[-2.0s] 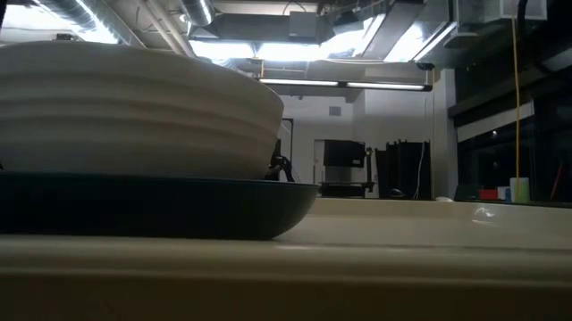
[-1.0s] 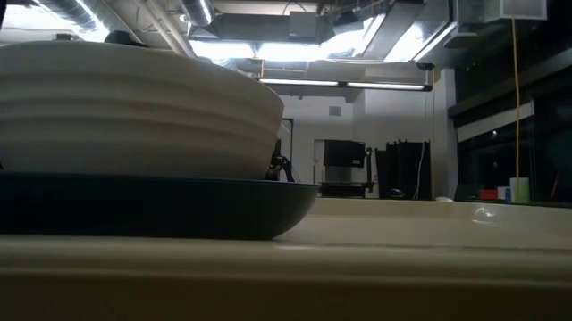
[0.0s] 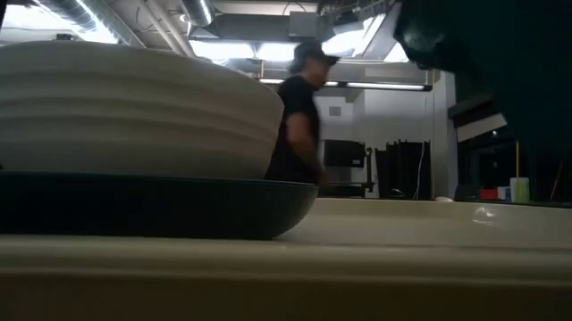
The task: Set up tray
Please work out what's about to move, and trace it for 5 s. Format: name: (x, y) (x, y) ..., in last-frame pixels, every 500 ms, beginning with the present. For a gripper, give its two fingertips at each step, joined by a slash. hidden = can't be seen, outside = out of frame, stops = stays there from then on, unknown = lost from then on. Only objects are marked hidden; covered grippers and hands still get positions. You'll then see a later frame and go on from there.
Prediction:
teal cloth napkin: (509, 62) (500, 64) (490, 59) (487, 94) (479, 95) (474, 104) (477, 138) (479, 166) (475, 185) (475, 192) (476, 194)
black robot gripper: outside outside outside outside outside outside outside (499, 109)/(507, 105) (492, 151)/(500, 147) (492, 165)/(501, 161) (494, 168)/(502, 164)

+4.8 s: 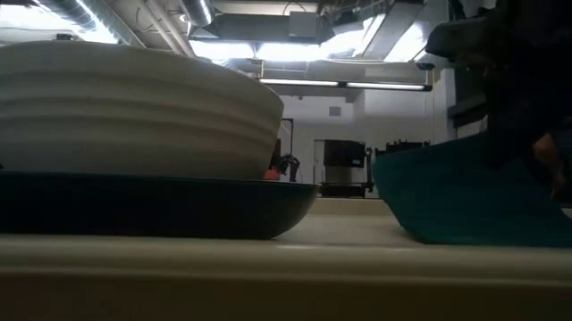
teal cloth napkin: (476, 193) (476, 195) (476, 198) (476, 210) (476, 222) stops
black robot gripper: (493, 168)/(502, 163) (494, 169)/(503, 164) (492, 170)/(502, 165) (483, 170)/(503, 166) (484, 113)/(515, 108) outside (474, 37)/(493, 36) (476, 72)/(497, 73) (481, 130)/(503, 134) (485, 171)/(507, 175) (490, 190)/(509, 192)

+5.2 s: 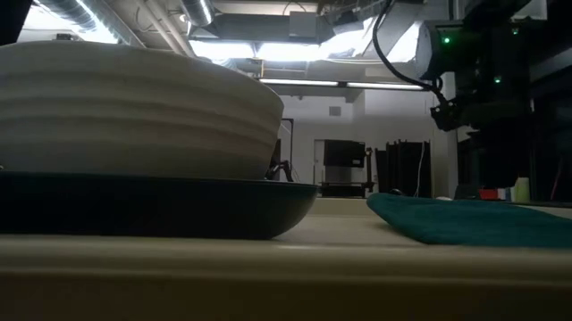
table knife: hidden hidden hidden hidden hidden hidden hidden hidden hidden (499, 56) (500, 74)
black robot gripper: (492, 194)/(509, 196) (492, 203)/(509, 206) (489, 204)/(503, 206) (487, 205)/(497, 207) (490, 209)/(499, 210) (493, 211)/(500, 212) (493, 212)/(500, 213) (492, 201)/(498, 202) (483, 145)/(490, 144) (475, 89)/(481, 86) (491, 81)/(497, 76)

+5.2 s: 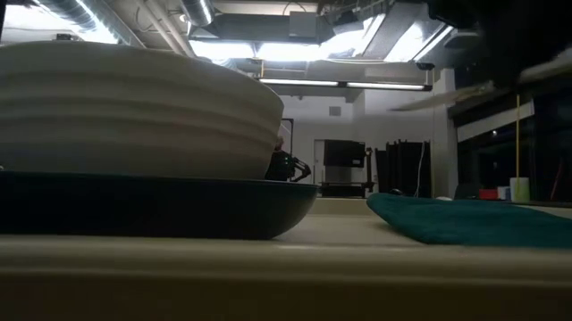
table knife: (500, 86) (523, 130) (523, 162) (524, 187) (528, 203) (536, 222) (532, 222) stops
black robot gripper: (503, 90)/(509, 86) (559, 131)/(564, 126) (555, 168)/(561, 164) (556, 198)/(562, 193) (563, 217)/(569, 212) (559, 235)/(567, 230) (550, 235)/(565, 230) (536, 151)/(560, 146) (448, 98)/(472, 96) (430, 121)/(457, 120) (436, 160)/(465, 160)

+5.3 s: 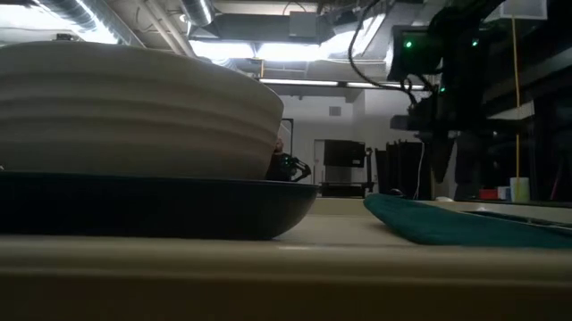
black robot gripper: (439, 183)/(470, 184) (438, 197)/(468, 198) (415, 180)/(442, 180) (371, 147)/(391, 149) (310, 147)/(322, 152) (274, 174)/(285, 179) (272, 191)/(282, 196) (271, 206)/(279, 209) (271, 209)/(278, 211) (272, 210)/(277, 212) (267, 193)/(271, 195)

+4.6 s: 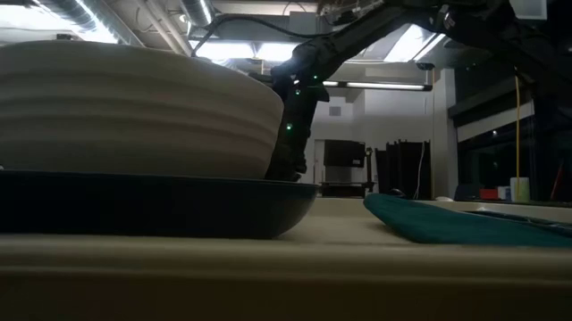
fork with wooden handle: hidden hidden (319, 149) (343, 103) (450, 74) (489, 149) (501, 215) (502, 207) (509, 206) (514, 216) (517, 229)
black robot gripper: (273, 210)/(277, 212) (271, 188)/(275, 189) (304, 155)/(309, 156) (319, 118)/(325, 118) (397, 101)/(406, 100) (461, 166)/(472, 163) (487, 227)/(497, 224) (495, 217)/(508, 214) (511, 216)/(526, 213) (523, 227)/(539, 224) (525, 241)/(540, 237)

